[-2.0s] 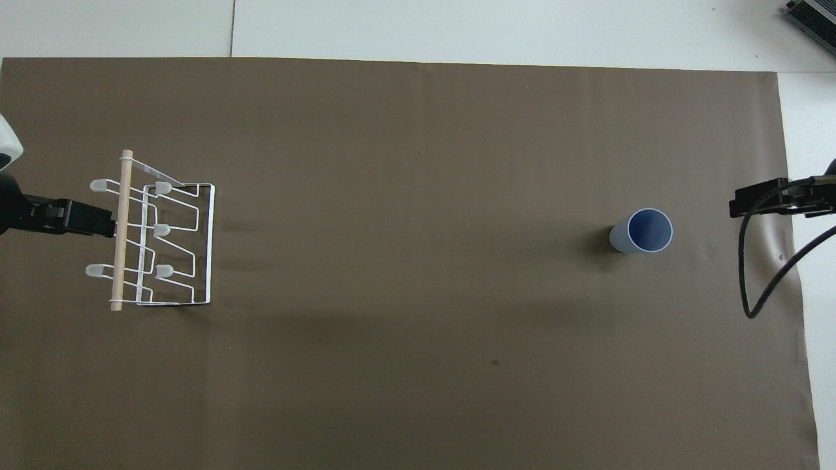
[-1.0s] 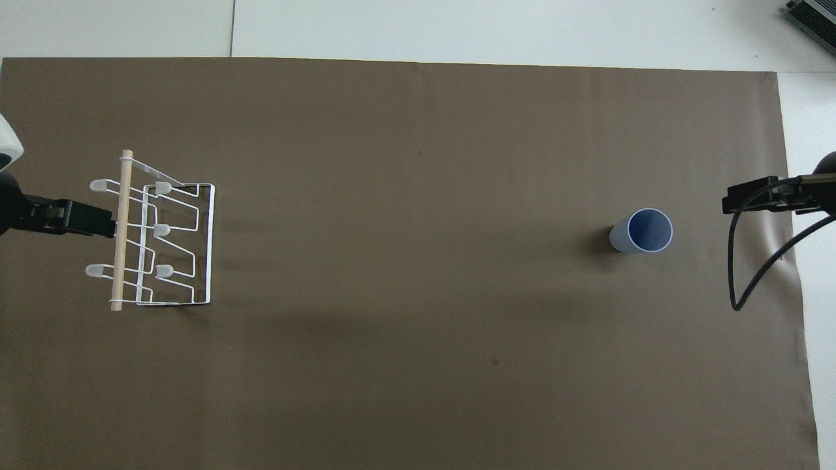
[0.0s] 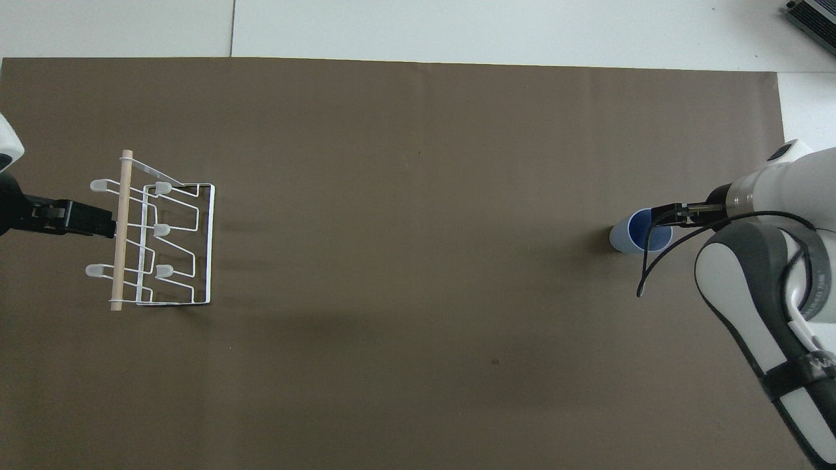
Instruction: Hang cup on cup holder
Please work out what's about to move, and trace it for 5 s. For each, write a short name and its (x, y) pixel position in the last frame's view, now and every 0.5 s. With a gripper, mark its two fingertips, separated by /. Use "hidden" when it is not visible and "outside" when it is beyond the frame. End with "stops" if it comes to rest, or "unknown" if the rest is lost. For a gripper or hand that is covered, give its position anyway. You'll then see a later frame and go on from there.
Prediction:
blue plastic cup: (641, 231) (641, 231) (641, 231) (641, 231) (646, 240) (652, 236) (666, 222) (680, 217) (667, 214) (549, 222) (441, 233)
robot's left gripper: (106, 228)/(33, 222) (107, 228)/(33, 222) (109, 230)/(37, 225) (109, 231)/(36, 225) (108, 231)/(36, 226) (108, 231)/(35, 226) (120, 225)/(51, 226) (159, 205)/(106, 231) (196, 185)/(162, 234) (233, 169)/(230, 248) (290, 189)/(302, 267)
robot's right gripper: (701, 225)/(650, 225) (699, 237)/(649, 239) (696, 241)/(647, 243) (685, 241)/(650, 242) (668, 241)/(665, 241) (673, 236)/(670, 236) (693, 216)/(690, 216) (733, 210)/(729, 210) (665, 213)/(661, 213) (557, 231)/(554, 231) (474, 238)/(471, 237)

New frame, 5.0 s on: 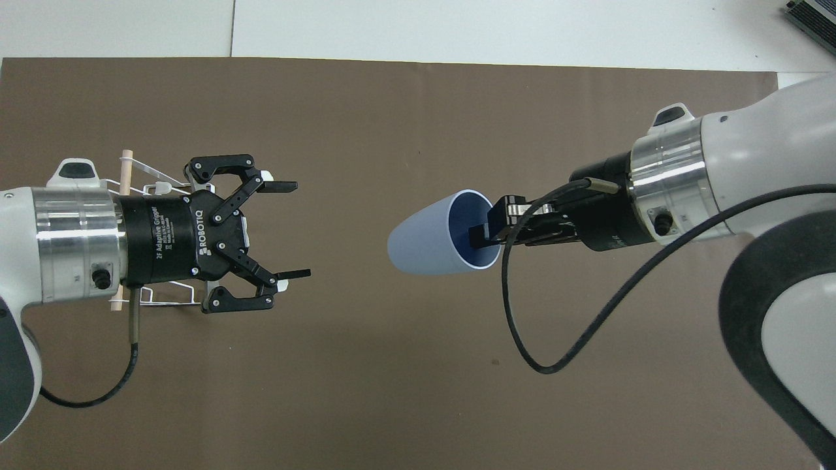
blue plastic cup: (445, 234) (381, 216) (346, 221) (345, 223) (347, 223) (350, 224) (326, 236) (209, 222) (144, 200) (128, 189) (130, 163)
robot's left gripper: (289, 188)/(301, 266) (310, 196)/(328, 274) (333, 189)/(357, 268) (337, 191)/(357, 258) (339, 195)/(359, 259) (331, 201)/(348, 263) (277, 209)/(283, 267) (193, 184)/(187, 240) (140, 165)/(110, 213) (128, 136)/(90, 174) (139, 139)/(102, 173)
robot's right gripper: (479, 239)/(476, 238) (416, 227)/(412, 226) (380, 234)/(376, 233) (379, 235)/(376, 233) (387, 234)/(373, 229) (423, 236)/(368, 210) (456, 220)/(400, 194) (543, 186)/(482, 187) (628, 190)/(562, 201) (741, 197)/(672, 204) (797, 219)/(727, 218)

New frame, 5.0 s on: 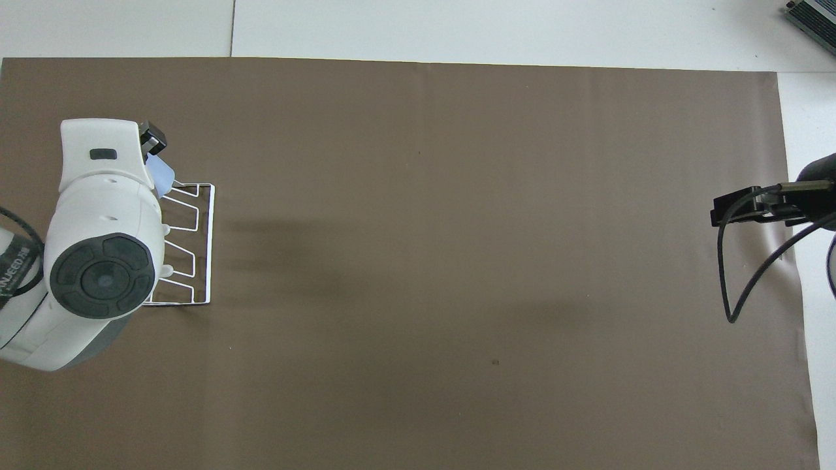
blue plastic cup: (129, 162) (139, 172) (141, 175) (137, 174) (128, 168) (133, 173) (134, 171) (135, 164) (142, 172) (161, 186) (178, 197)
robot's left gripper: (137, 137)/(99, 172) (144, 149)/(107, 181) (148, 153)/(111, 184) (140, 148)/(103, 180) (138, 147)/(99, 178) (143, 152)/(105, 183) (136, 138)/(100, 171) (138, 139)/(102, 170) (151, 151)/(115, 181) (156, 149)/(112, 185) (145, 130)/(102, 170)

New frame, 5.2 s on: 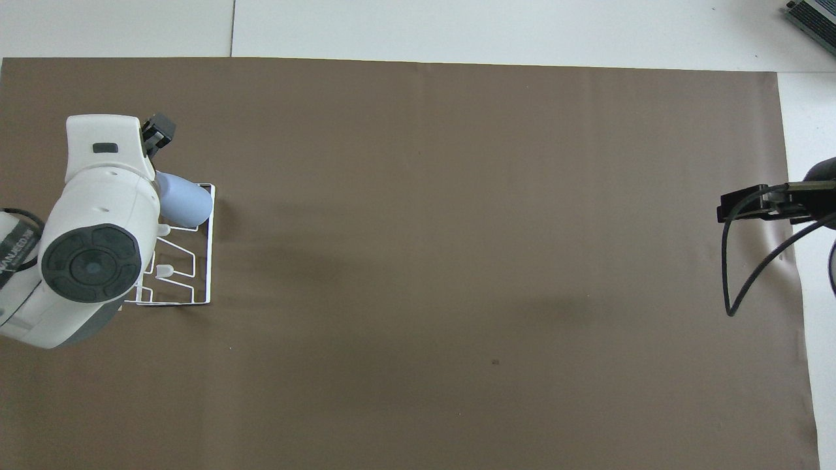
robot's left gripper: (147, 124)/(105, 165) (136, 133)/(86, 171) (136, 181)/(69, 205) (95, 222)/(21, 223) (96, 230)/(21, 228) (84, 232)/(6, 230) (82, 232)/(4, 230) (78, 232)/(2, 231) (75, 231)/outside (80, 235)/(3, 232) (86, 236)/(10, 232)

